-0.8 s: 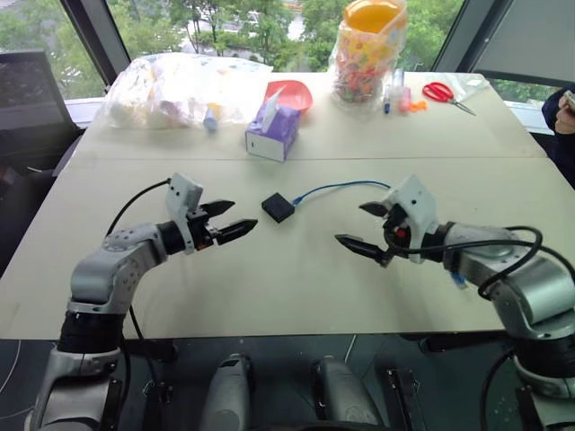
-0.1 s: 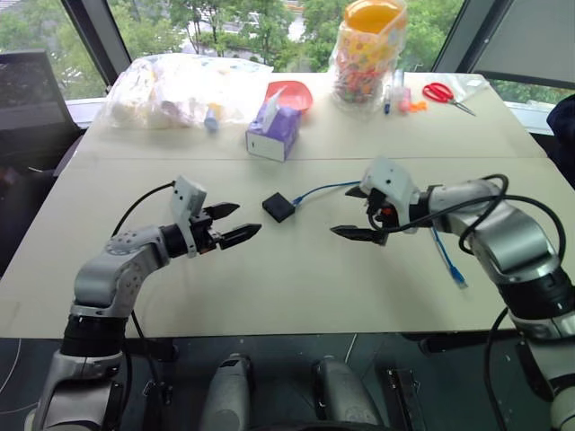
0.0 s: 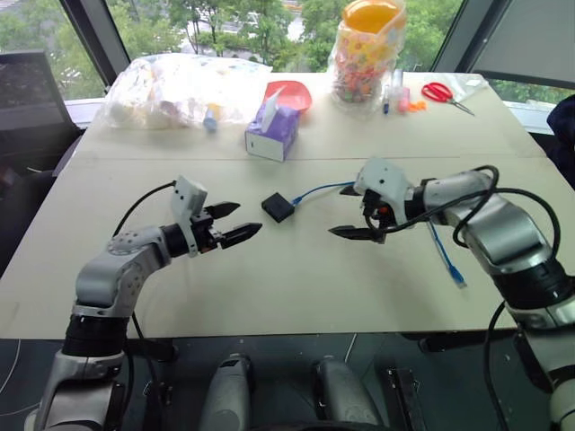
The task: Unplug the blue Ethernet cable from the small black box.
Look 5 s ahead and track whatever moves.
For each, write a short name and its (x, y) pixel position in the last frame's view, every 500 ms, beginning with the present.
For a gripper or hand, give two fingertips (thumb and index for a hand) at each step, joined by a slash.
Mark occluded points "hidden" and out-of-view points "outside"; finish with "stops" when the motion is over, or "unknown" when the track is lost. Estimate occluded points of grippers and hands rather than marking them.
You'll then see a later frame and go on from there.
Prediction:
small black box: (278, 207) (277, 207) (274, 207) (265, 207) (263, 199) (262, 190) (259, 198) (257, 208) (255, 217) stops
blue Ethernet cable: (400, 196) (400, 196) (400, 196) (392, 200) (389, 200) (387, 200) (386, 205) (386, 212) (386, 219) (387, 222) (388, 224)
left gripper: (241, 205)/(262, 224) (230, 208)/(255, 227) (219, 207)/(248, 226) (217, 204)/(246, 223) (233, 196)/(255, 215) (253, 188)/(268, 206) (259, 191)/(269, 206) (257, 199)/(263, 213) (256, 207)/(257, 219) stops
right gripper: (339, 193)/(328, 230) (313, 195)/(309, 226) (289, 199)/(290, 224) (283, 208)/(284, 216) (285, 200)/(286, 205) (288, 187)/(289, 194) (287, 189)/(287, 201) (286, 192)/(284, 212) (285, 194)/(280, 224) (281, 206)/(278, 227) (279, 216)/(277, 230)
human hand: outside outside (572, 120)/(573, 133) (566, 126)/(573, 137) (563, 129)/(573, 139) (563, 130)/(573, 141) (559, 130)/(572, 142) (558, 128)/(572, 140) (556, 127)/(571, 138) (564, 135)/(573, 145) (566, 140)/(573, 150)

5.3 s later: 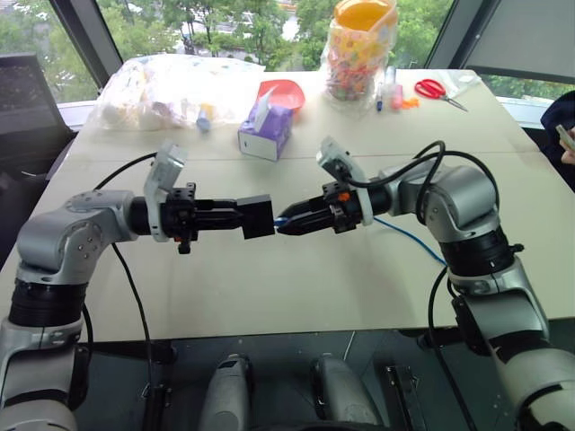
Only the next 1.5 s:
small black box: (256, 216) (253, 220) (240, 230) (260, 230)
blue Ethernet cable: (388, 224) (392, 225) (411, 215) (413, 211)
left gripper: (256, 207)/(257, 218) (253, 209)/(254, 222) (240, 219)/(242, 232) (260, 222)/(263, 235)
right gripper: (279, 216)/(277, 231) (284, 215)/(281, 225) (310, 198)/(306, 205) (316, 187)/(314, 190)
human hand: (562, 142)/(573, 153) (565, 140)/(573, 149) (571, 142)/(573, 151) (564, 157)/(563, 159)

